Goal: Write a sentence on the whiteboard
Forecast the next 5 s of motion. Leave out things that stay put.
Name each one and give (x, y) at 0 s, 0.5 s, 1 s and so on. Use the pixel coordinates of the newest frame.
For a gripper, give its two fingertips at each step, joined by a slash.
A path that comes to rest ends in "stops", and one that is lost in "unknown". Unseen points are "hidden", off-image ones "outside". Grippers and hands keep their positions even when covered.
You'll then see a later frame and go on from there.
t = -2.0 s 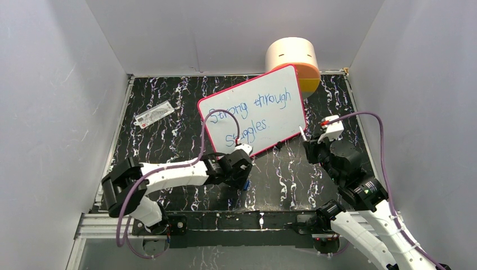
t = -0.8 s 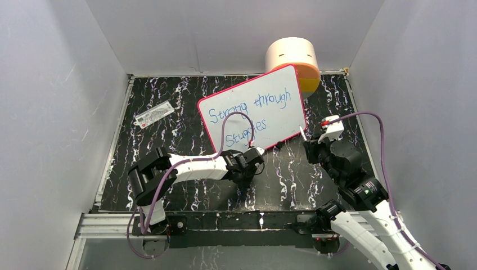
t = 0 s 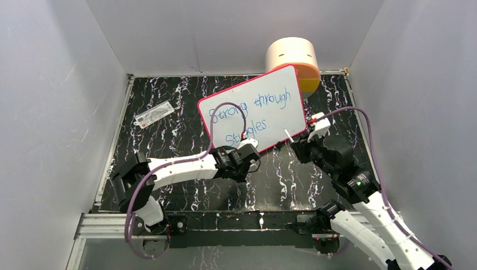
white marker: (293, 142) (281, 144) (270, 146) (264, 146) (255, 148) (253, 152) (251, 154) (249, 155) stops
robot's left gripper: (240, 175)/(242, 176) (237, 146)/(239, 147) (233, 134)/(235, 135) (228, 138)/(229, 140) (231, 147)/(231, 150) (230, 147)/(230, 149) (230, 148)/(230, 150) (231, 148)/(231, 151) (232, 149)/(232, 151) (233, 150)/(232, 152) (235, 153)/(234, 154)
robot's right gripper: (291, 143)/(293, 142) (278, 143)/(279, 142) (269, 146)/(270, 144) (262, 147)/(263, 146) (254, 149)/(255, 148) (252, 154)/(253, 153) (251, 156)/(251, 155) (250, 156)/(250, 155) stops

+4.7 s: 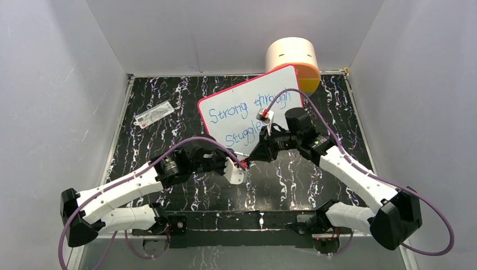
white marker: (247, 155) (245, 154) (242, 151) (244, 144) (247, 140) (248, 140) (250, 142) (251, 141) (253, 136) (257, 130) (256, 140)
blue marker cap: hidden hidden hidden hidden (237, 132) (238, 132) (240, 133) (242, 133) (252, 127) (265, 122) (259, 130)
robot's left gripper: (233, 151)/(232, 153) (237, 153)/(236, 155) (235, 150)/(234, 153) (224, 121)/(237, 141) (220, 119)/(232, 122) (233, 125)/(239, 125) (239, 126)/(239, 126) (240, 127)/(241, 127) (257, 131)/(258, 131) (240, 137)/(244, 136) (244, 127)/(255, 130)
robot's right gripper: (248, 157)/(249, 156) (245, 156)/(246, 155) (243, 153)/(243, 151) (245, 145)/(246, 144) (248, 141)/(249, 140) (248, 141)/(249, 140) (249, 142)/(250, 141) (250, 142)/(251, 141) (249, 140)/(250, 139) (254, 129)/(255, 128) (253, 140)/(254, 139)

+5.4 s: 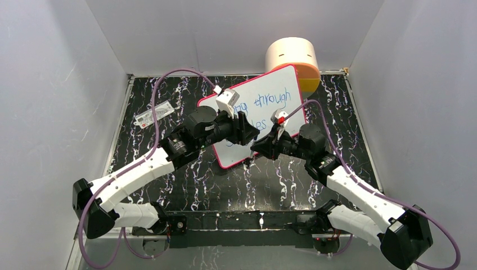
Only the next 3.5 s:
white marker: (253, 145) (253, 146) (254, 147) (256, 147) (261, 152) (275, 164) (277, 173) (279, 177)
blue marker cap: (256, 134) hidden hidden (253, 136) (256, 139) (270, 153) (274, 161) (275, 163)
robot's left gripper: (250, 126)/(259, 130) (258, 131)/(260, 132) (257, 131)/(259, 132) (255, 132)/(257, 132) (230, 111)/(244, 113) (168, 120)/(189, 115) (151, 134)/(174, 130) (128, 138)/(152, 133)
robot's right gripper: (251, 146)/(252, 144) (250, 146)/(250, 145) (251, 145)/(252, 143) (252, 145)/(253, 143) (258, 153)/(259, 152) (273, 170)/(275, 169) (276, 174)/(282, 173) (296, 142)/(318, 143)

